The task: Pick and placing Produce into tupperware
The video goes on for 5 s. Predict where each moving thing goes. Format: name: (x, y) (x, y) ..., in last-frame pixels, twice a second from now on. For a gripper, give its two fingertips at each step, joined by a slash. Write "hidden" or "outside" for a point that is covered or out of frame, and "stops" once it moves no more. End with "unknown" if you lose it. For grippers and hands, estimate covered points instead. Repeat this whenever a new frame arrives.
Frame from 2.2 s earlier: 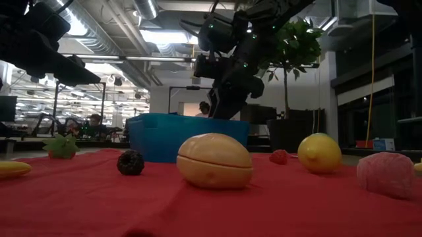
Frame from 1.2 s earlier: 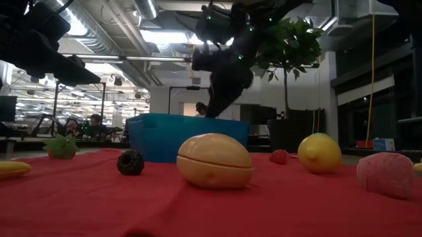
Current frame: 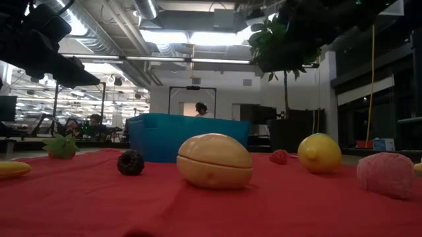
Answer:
robot's right gripper: (267, 64)/(265, 76) (269, 70)/(266, 80) (298, 85)/(285, 93) (320, 110)/(296, 111) (325, 124)/(294, 122) (328, 130)/(298, 127) (339, 141)/(306, 137) (340, 155)/(306, 149) (337, 165)/(305, 158) (336, 174)/(304, 165) (335, 177)/(306, 169)

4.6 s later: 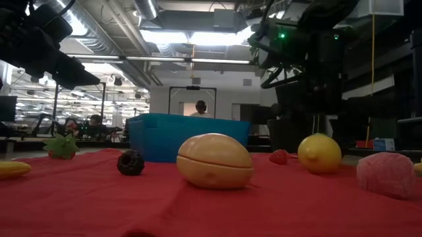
green toy bell pepper: hidden hidden (321, 146) (317, 131) (316, 124) (305, 111) (298, 87) (293, 63) (295, 65) (296, 64) (296, 61)
robot's right gripper: (336, 177)/(304, 168) (333, 176)/(307, 169) (335, 174)/(310, 167) (331, 155)/(310, 150) (328, 144)/(315, 142) (315, 136)/(304, 134) (293, 77)/(288, 81) (286, 69)/(283, 75) (287, 72)/(285, 77) (287, 67)/(285, 73) (285, 62)/(285, 69)

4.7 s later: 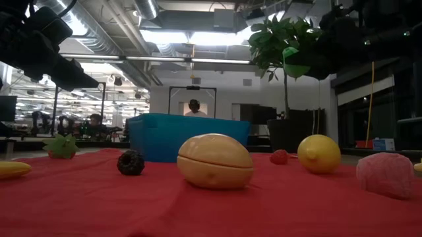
green toy bell pepper: (297, 62) (295, 61) (296, 55) (270, 59) (244, 62) (223, 67) (206, 74) (198, 96) (195, 106) (192, 111) (191, 114)
robot's right gripper: (287, 66)/(286, 72) (285, 65)/(286, 71) (288, 58)/(284, 65) (280, 50)/(277, 59) (236, 71)/(234, 77) (206, 71)/(202, 78) (202, 80)/(196, 88) (194, 108)/(187, 114) (192, 118)/(186, 123) (191, 127)/(184, 131) (187, 126)/(180, 130)

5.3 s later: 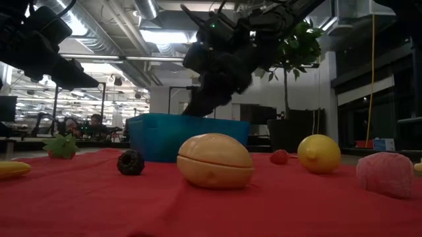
robot's left gripper: (97, 86)/(81, 76) (97, 86)/(81, 76) (97, 85)/(82, 76) (99, 83)/(83, 76) (101, 82)/(86, 75) (99, 85)/(82, 80) (108, 91)/(91, 90) (96, 105)/(68, 106) (78, 140)/(41, 144) (75, 153)/(35, 158) (73, 153)/(38, 158)
robot's right gripper: (185, 123)/(180, 128) (198, 114)/(195, 122) (226, 56)/(219, 67) (293, 34)/(278, 47) (286, 56)/(277, 69) (286, 60)/(278, 74) (287, 60)/(278, 74) (295, 65)/(282, 79) (296, 68)/(283, 82) stops

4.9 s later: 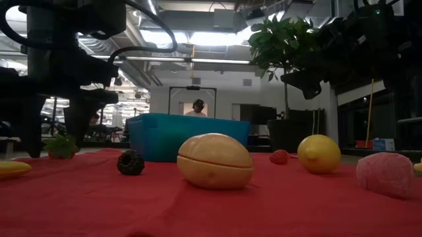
toy strawberry with green leaves: (61, 147) (62, 147) (65, 144) (83, 118) (126, 64) (138, 60) (145, 62) (149, 64) (158, 72) (168, 88) (165, 99)
robot's left gripper: (74, 153)/(37, 158) (67, 154)/(46, 156) (67, 154)/(50, 156) (88, 121)/(75, 121) (132, 68)/(125, 65) (144, 64)/(139, 60) (151, 67)/(148, 64) (154, 68)/(153, 64) (163, 75)/(161, 72) (174, 91)/(173, 89) (169, 107)/(165, 106)
robot's right gripper: (297, 70)/(283, 84) (297, 70)/(283, 84) (297, 71)/(283, 85) (297, 73)/(284, 87) (298, 74)/(284, 87) (298, 74)/(284, 86) (297, 74)/(284, 87) (297, 74)/(284, 87) (298, 74)/(284, 87) (300, 83)/(286, 95) (300, 85)/(286, 97)

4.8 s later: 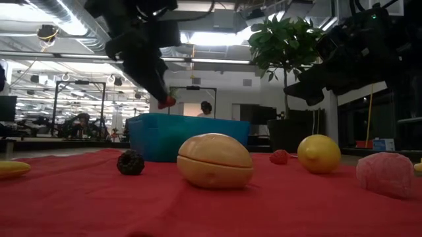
robot's left gripper: (167, 103)/(164, 103) (164, 129)/(159, 129) (167, 125)/(160, 125) (178, 100)/(172, 98) (175, 70)/(170, 66) (150, 64)/(146, 59) (145, 63)/(141, 58) (147, 58)/(143, 52) stops
robot's right gripper: (300, 85)/(286, 97) (301, 87)/(287, 98) (301, 88)/(287, 100) (299, 82)/(286, 95) (297, 76)/(283, 91) (317, 90)/(310, 102) (366, 82)/(359, 96) outside/(420, 127) outside outside outside

